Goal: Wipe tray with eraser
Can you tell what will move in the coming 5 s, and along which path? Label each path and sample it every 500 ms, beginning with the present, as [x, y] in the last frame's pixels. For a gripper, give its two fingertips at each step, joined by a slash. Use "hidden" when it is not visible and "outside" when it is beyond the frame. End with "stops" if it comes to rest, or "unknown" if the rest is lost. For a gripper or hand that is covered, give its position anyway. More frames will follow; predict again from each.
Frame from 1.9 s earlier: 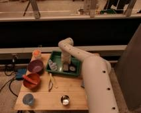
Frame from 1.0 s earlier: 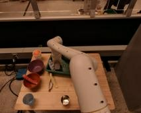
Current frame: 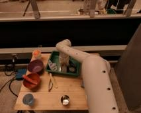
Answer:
grey block eraser: [64, 68] [64, 67] [60, 66] [58, 67] [62, 69] [65, 68] [64, 67] [60, 67] [60, 69] [65, 69] [67, 68]
robot's right gripper: [64, 67]/[63, 67] [65, 65]/[64, 65] [60, 64]/[59, 64] [58, 66]/[57, 66] [62, 68]/[61, 68] [65, 68]/[64, 68] [65, 65]/[64, 65] [58, 64]/[57, 64] [60, 68]/[59, 68] [64, 69]/[63, 69] [66, 66]/[66, 67]

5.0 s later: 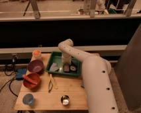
grey block eraser: [67, 68] [63, 67] [59, 67] [61, 67] [64, 68] [66, 68] [61, 66] [61, 67] [62, 69] [62, 69] [63, 67]
crumpled white wrapper: [54, 68] [54, 68] [54, 68] [54, 68] [54, 68] [54, 68] [54, 68] [55, 69] [58, 70] [59, 70] [61, 69]
robot's right gripper: [66, 66]/[66, 67] [62, 64]/[61, 64] [58, 65]/[57, 65] [60, 68]/[59, 68] [65, 69]/[64, 69] [67, 66]/[66, 66] [62, 64]/[61, 64] [56, 65]/[55, 65] [59, 69]/[58, 69] [65, 70]/[64, 70] [66, 66]/[65, 66]

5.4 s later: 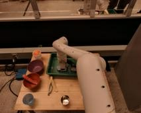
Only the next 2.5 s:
grey block eraser: [63, 66] [59, 67] [57, 69] [62, 70] [64, 68] [62, 66]
crumpled white wrapper: [62, 68] [63, 67] [64, 67] [67, 67] [68, 67] [68, 67]
robot's right gripper: [62, 64]/[62, 64] [57, 65]/[56, 65] [56, 68]/[55, 68] [62, 69]/[61, 69] [66, 68]/[65, 68] [61, 64]/[61, 64]

